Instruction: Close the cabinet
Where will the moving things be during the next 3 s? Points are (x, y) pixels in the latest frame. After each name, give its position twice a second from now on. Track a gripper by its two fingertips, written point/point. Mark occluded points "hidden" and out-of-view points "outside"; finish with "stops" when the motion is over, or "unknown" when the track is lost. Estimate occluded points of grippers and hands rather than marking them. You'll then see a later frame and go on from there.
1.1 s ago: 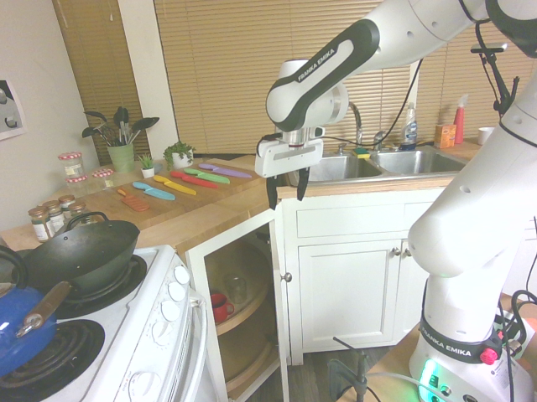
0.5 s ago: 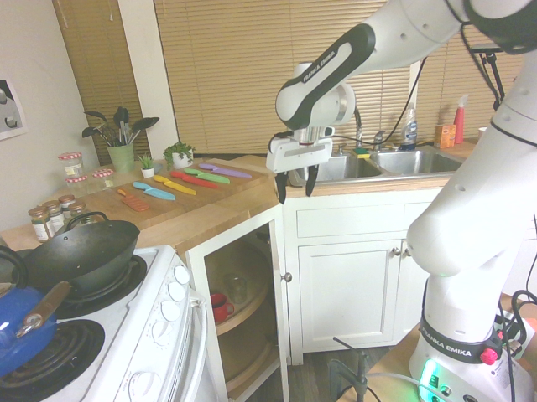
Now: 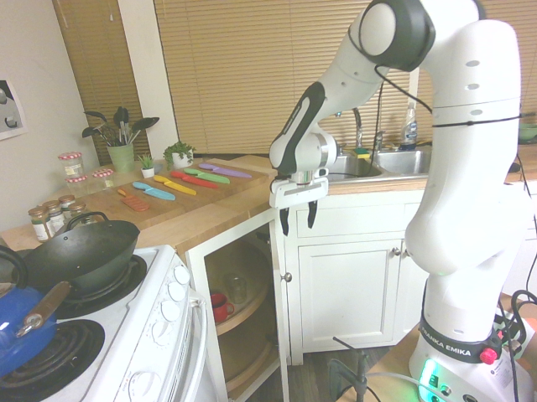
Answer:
robot gripper: (286, 235)/(310, 228) (286, 250)/(308, 243) (285, 255)/(305, 247) (288, 255)/(303, 248) (293, 255)/(300, 250) (291, 256)/(294, 255) (282, 259)/(285, 257)

